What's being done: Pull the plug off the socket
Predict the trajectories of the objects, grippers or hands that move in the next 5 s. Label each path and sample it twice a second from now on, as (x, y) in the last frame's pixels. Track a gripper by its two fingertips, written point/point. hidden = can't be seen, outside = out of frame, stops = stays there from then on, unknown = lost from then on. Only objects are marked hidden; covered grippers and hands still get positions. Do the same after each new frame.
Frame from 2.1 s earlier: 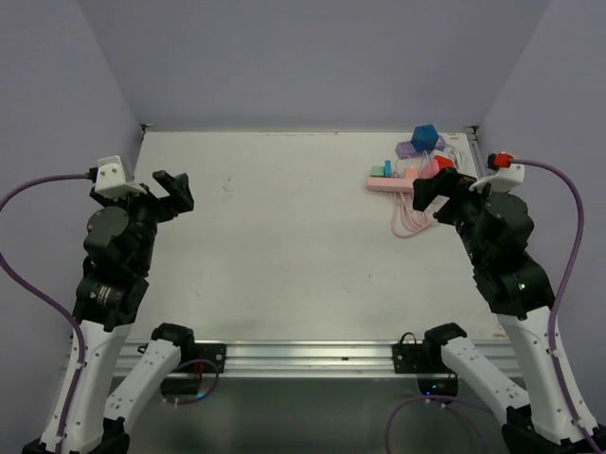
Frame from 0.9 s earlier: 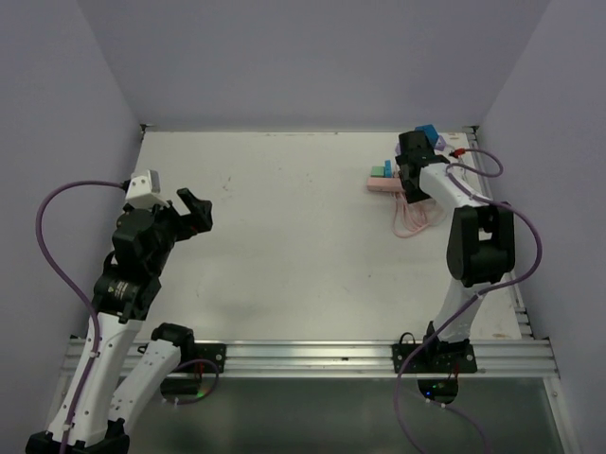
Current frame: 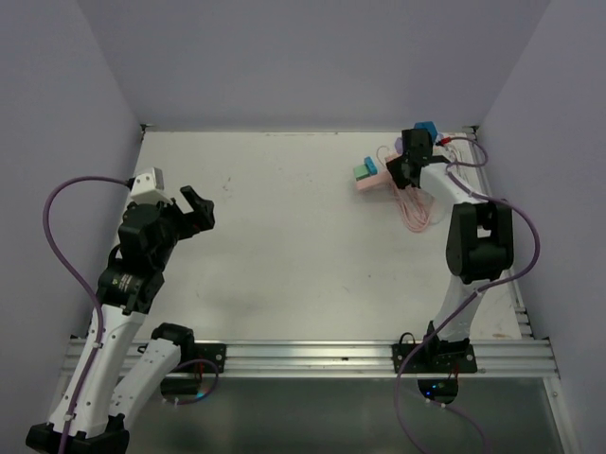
pink power strip: (389, 176) (345, 193) (318, 244) (315, 248) (315, 248) (315, 250) (314, 249) (313, 241) (312, 241) (313, 238) (313, 236)
green plug: (361, 172) (321, 208) (303, 276) (302, 281) (303, 281) (303, 281) (303, 279) (300, 268) (297, 267) (296, 263) (292, 260)
blue flat plug: (370, 166) (326, 197) (302, 265) (300, 270) (300, 269) (300, 268) (300, 266) (298, 254) (297, 251) stops
salmon charger plug: (392, 159) (338, 179) (301, 239) (298, 245) (298, 246) (298, 246) (299, 244) (297, 231) (296, 229) (299, 226) (300, 224)
coiled pink cord: (413, 206) (377, 197) (318, 202) (316, 205) (320, 207) (328, 208) (332, 210) (332, 208) (331, 208) stops
robot's left gripper: (177, 211)/(211, 202) (177, 210)/(211, 202) (189, 212)/(221, 207) (228, 246)/(254, 242) (235, 250)/(259, 246) (241, 254)/(264, 249) (255, 266)/(277, 260) (277, 273)/(297, 267) (290, 267)/(302, 264) (292, 262)/(298, 260) (287, 262)/(293, 260)
robot's right gripper: (389, 170)/(394, 178) (291, 179)/(300, 180) (307, 248)/(315, 247) (308, 250)/(317, 250) (303, 244)/(323, 244) (312, 266)/(329, 265) (313, 270)/(319, 270) (309, 258)/(316, 259) stops

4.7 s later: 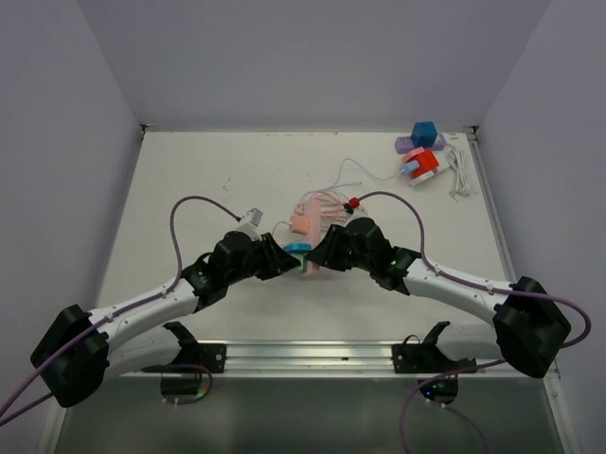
pink power strip: (313, 236) (318, 237) (348, 242) (343, 240) (341, 241) (333, 236) (330, 235) (329, 236) (327, 237) (337, 239) (347, 239)
green plug: (296, 262) (287, 256) (261, 235) (245, 236) (242, 234) hidden hidden (240, 233) stops
blue flat plug: (297, 248) (304, 247) (331, 253) (328, 253) (327, 256) (321, 249) (317, 250) (318, 251) (319, 254) (313, 257) (299, 256)
salmon charger plug: (299, 225) (305, 225) (334, 231) (328, 231) (324, 234) (316, 228) (311, 230) hidden hidden (325, 235) (330, 233)
coiled pink cord: (328, 208) (330, 210) (352, 216) (351, 216) (350, 216) (349, 214) (345, 214) (341, 214) (338, 214) (343, 216) (349, 217)
robot's left gripper: (292, 262)/(297, 260) (280, 253)/(286, 251) (250, 233)/(257, 231) (240, 236)/(247, 233) (230, 235)/(248, 222) (230, 227)/(254, 221) (281, 235)/(305, 253) (309, 244)/(325, 264) (313, 254)/(318, 260) (311, 260)/(314, 264) (299, 259)/(303, 264)
robot's right gripper: (310, 256)/(316, 257) (321, 256)/(328, 258) (344, 262)/(351, 263) (342, 258)/(350, 258) (341, 260)/(348, 260) (334, 252)/(341, 251) (331, 252)/(338, 250) (330, 254)/(338, 252) (330, 256)/(337, 253) (329, 258)/(336, 255) (352, 254)/(359, 252)

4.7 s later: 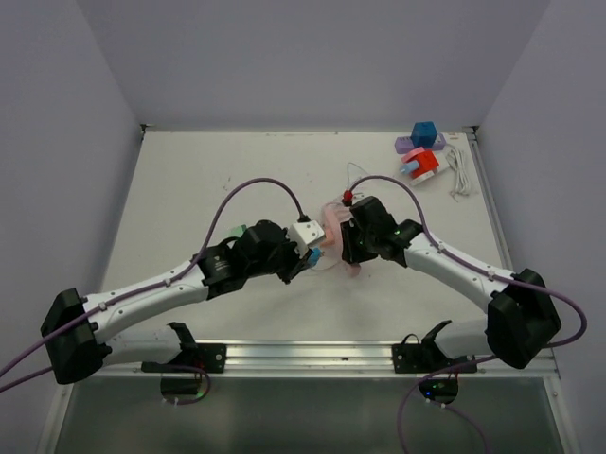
pink power strip: (342, 240) (349, 239) (344, 241) (341, 244) (338, 244) (331, 244) (326, 245) (324, 244) (317, 251) (310, 257) (309, 258)
blue flat plug: (311, 258) (289, 252) (264, 243) (254, 240) (265, 245) (267, 245) (266, 246) (266, 246) hidden hidden hidden
salmon charger plug: (325, 235) (331, 232) (327, 235) (323, 238) (320, 238) (314, 239) (308, 241) (307, 237) (304, 241) (301, 246) (300, 247)
robot's left gripper: (307, 259)/(310, 264) (279, 249)/(283, 252) (254, 243)/(258, 244) (241, 239)/(254, 237) (235, 237)/(262, 232) (266, 235)/(289, 229) (294, 244)/(313, 237) (303, 238)/(310, 234) (301, 240)/(308, 238) (296, 240)/(303, 240) (298, 241)/(305, 243)
robot's right gripper: (344, 256)/(351, 254) (351, 249)/(358, 247) (347, 254)/(354, 253) (346, 259)/(352, 258) (343, 260)/(350, 258) (337, 260)/(343, 258) (331, 261)/(338, 259) (330, 260)/(336, 259) (320, 251)/(335, 249) (311, 228)/(331, 230) (310, 232)/(317, 233)

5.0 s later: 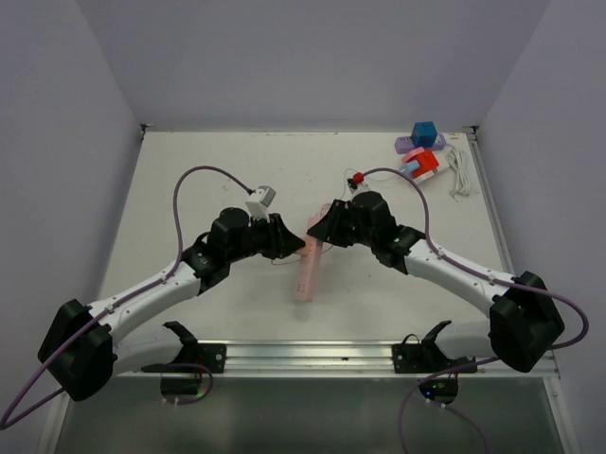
pink power strip: (309, 258) (307, 259) (359, 277) (359, 277) (358, 277) (355, 272) (344, 251) (322, 223) (318, 218) stops
salmon charger plug: (300, 247) (298, 248) (276, 233) (257, 233) (245, 234) (251, 235) stops
coiled pink cord: (344, 223) (346, 223) (373, 227) (375, 229) (377, 231) (377, 231) (377, 230) (379, 227) stops
robot's left gripper: (297, 241)/(304, 242) (292, 240)/(299, 243) (269, 225)/(278, 229) (237, 225)/(246, 224) (242, 231)/(250, 229) (227, 215)/(255, 209) (205, 219)/(238, 219) (198, 223)/(232, 223) (198, 223)/(232, 223) (193, 221)/(227, 219) (193, 222)/(227, 221)
robot's right gripper: (310, 232)/(316, 233) (312, 233)/(319, 233) (358, 254)/(366, 255) (352, 233)/(360, 232) (351, 254)/(359, 254) (351, 254)/(359, 255) (343, 231)/(351, 233) (321, 180)/(341, 186) (366, 157)/(395, 169) (416, 148)/(439, 170) (423, 152)/(439, 176)

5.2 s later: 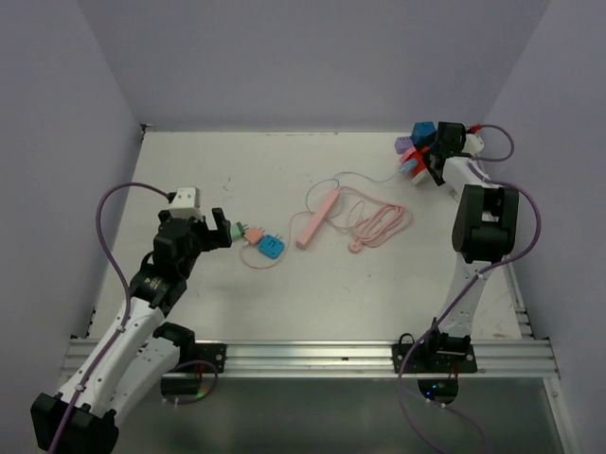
pink power strip: (318, 218) (318, 218) (318, 218) (318, 218) (316, 220) (261, 222) stops
blue flat plug: (271, 247) (271, 247) (271, 247) (271, 247) (270, 247) (253, 256) (249, 258) stops
coiled pink cord: (382, 225) (382, 225) (382, 225) (378, 225) (350, 216) (286, 205) (293, 203) stops
red cube socket: (419, 161) (410, 154) (401, 173) (394, 175) (393, 173) (394, 174) hidden hidden (389, 180) (372, 205) (354, 226)
light blue charger plug: (408, 166) (402, 158) (387, 178) (378, 179) (375, 177) (376, 176) hidden hidden (373, 182) (354, 205) (334, 224)
pink flat plug: (408, 154) (403, 147) (388, 165) (382, 165) (383, 164) (383, 164) hidden hidden (376, 170) (361, 193) (346, 213)
white power strip: (425, 172) (419, 163) (406, 184) (399, 186) (400, 184) (400, 184) hidden hidden (392, 192) (375, 217) (357, 240)
robot's left gripper: (194, 223)/(228, 222) (194, 225)/(228, 224) (196, 225)/(230, 224) (199, 224)/(233, 225) (199, 224)/(233, 224) (198, 223)/(231, 224) (197, 223)/(231, 223) (198, 225)/(231, 225) (198, 225)/(232, 226) (201, 224)/(234, 226) (213, 223)/(245, 228)
robot's right gripper: (421, 150)/(436, 174) (419, 149)/(427, 162) (409, 175)/(415, 182) (399, 211)/(409, 218) (354, 215)/(364, 219) (285, 206)/(298, 208) (326, 169)/(353, 173) (383, 148)/(410, 160) (379, 162)/(400, 172) (343, 202)/(365, 210) (338, 213)/(364, 219)

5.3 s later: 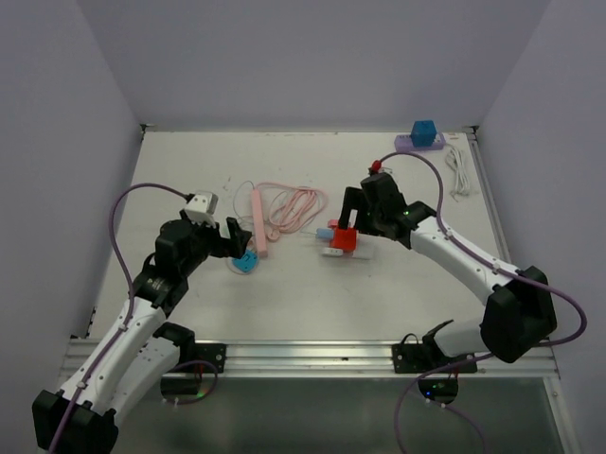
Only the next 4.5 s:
blue flat plug: (244, 261) (244, 261) (244, 261) (244, 262) (241, 262) (237, 261) hidden hidden hidden (219, 255)
salmon charger plug: (243, 239) (243, 239) (243, 239) (243, 239) hidden hidden hidden hidden (216, 236) (214, 236)
coiled pink cord: (294, 209) (295, 209) (295, 209) (295, 210) (297, 215) (296, 221) (291, 226) (290, 227) (288, 228) (287, 235)
red cube socket: (345, 238) (345, 239) (345, 240) (343, 238) (338, 236) (335, 235) (334, 233) (334, 235) (331, 240) (351, 236)
light blue charger plug: (324, 234) (324, 234) (325, 235) (322, 234) (319, 233) (318, 236) (317, 234) (317, 236) (312, 241) (304, 250)
pink flat plug: (338, 224) (338, 225) (339, 225) (336, 223) (331, 222) (328, 222) (325, 219) hidden (320, 230) (338, 225)
white power strip: (347, 253) (348, 253) (348, 253) (346, 251) (344, 249) (345, 248) (345, 245) (345, 247) (341, 253) (360, 248)
robot's left gripper: (220, 226)/(250, 233) (221, 227)/(251, 234) (221, 227)/(251, 233) (233, 230)/(261, 239) (265, 226)/(292, 240) (294, 219)/(317, 243) (303, 220)/(318, 246) (313, 234)/(317, 244) (309, 243)/(312, 253) (300, 255)/(304, 265)
robot's right gripper: (340, 223)/(369, 228) (335, 241)/(363, 242) (335, 241)/(355, 241) (333, 240)/(354, 240) (328, 237)/(348, 236) (331, 241)/(350, 236) (326, 238)/(345, 231) (328, 239)/(346, 232) (325, 245)/(343, 239) (359, 236)/(379, 231)

